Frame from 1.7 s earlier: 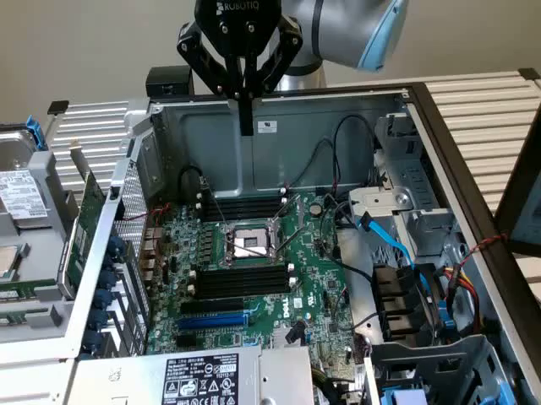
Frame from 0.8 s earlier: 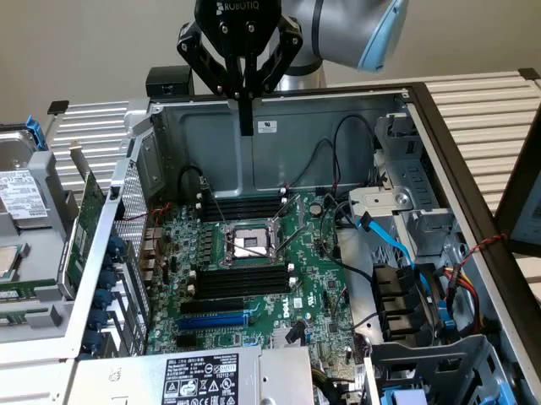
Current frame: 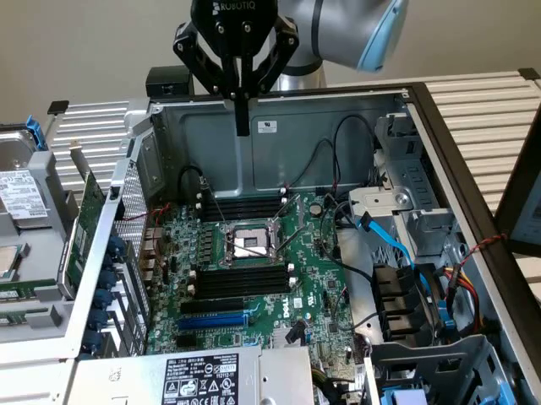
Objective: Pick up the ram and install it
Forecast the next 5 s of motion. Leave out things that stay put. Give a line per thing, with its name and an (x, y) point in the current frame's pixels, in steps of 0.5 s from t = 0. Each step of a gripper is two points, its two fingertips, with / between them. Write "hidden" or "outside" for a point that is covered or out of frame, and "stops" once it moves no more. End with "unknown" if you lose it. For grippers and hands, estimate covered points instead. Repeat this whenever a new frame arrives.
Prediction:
black two-finger Robotiq gripper: (240, 136)/(247, 136) (220, 138)/(227, 138) (201, 139)/(208, 139) (181, 141)/(188, 141) (161, 143)/(168, 143) (141, 144)/(148, 144) (120, 146)/(127, 146) (100, 148)/(106, 148) (79, 150)/(86, 150) (59, 153)/(66, 152) (39, 155)/(45, 155)

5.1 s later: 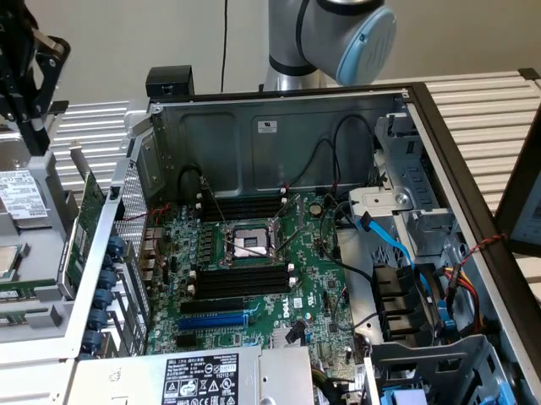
black two-finger Robotiq gripper: (35, 155)/(41, 155) (15, 158)/(21, 157) (3, 159)/(9, 159) outside outside outside outside outside outside outside outside

